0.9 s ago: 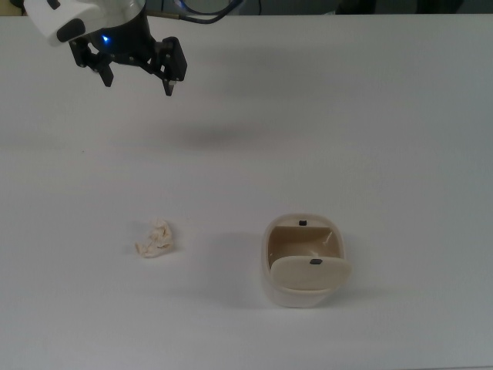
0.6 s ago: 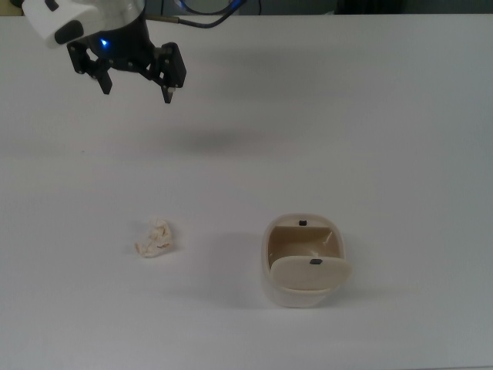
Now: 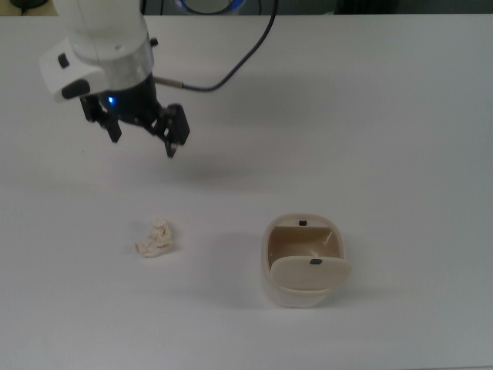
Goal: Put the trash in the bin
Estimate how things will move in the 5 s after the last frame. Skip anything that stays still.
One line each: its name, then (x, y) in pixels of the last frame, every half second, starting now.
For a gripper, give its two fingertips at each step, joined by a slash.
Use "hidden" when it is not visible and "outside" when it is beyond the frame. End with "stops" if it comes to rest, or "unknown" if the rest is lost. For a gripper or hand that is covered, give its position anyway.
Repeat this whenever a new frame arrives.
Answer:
crumpled paper: (156, 240) (156, 240) (156, 240) (156, 240) (142, 240) (136, 246) (187, 231) (260, 220) (296, 217) (300, 254) (300, 253)
gripper: (120, 139)/(171, 152) (129, 185)/(175, 203) (137, 210)/(180, 228) (131, 216)/(173, 235) (134, 232)/(163, 248) (143, 243)/(152, 249) (181, 229)/(193, 235) (262, 220)/(275, 224) (294, 211)/(317, 219) (277, 202)/(326, 221) (249, 178)/(299, 196)

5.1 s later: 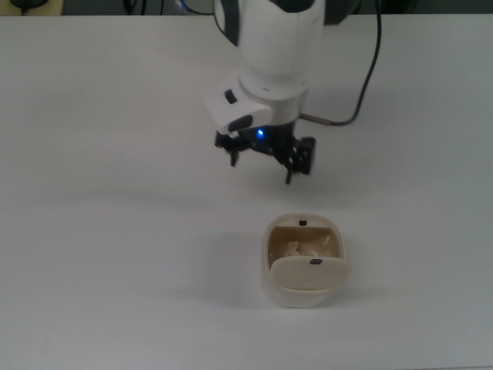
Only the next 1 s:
gripper: (238, 164)/(288, 181) (155, 109)/(209, 118) (100, 74)/(157, 82)

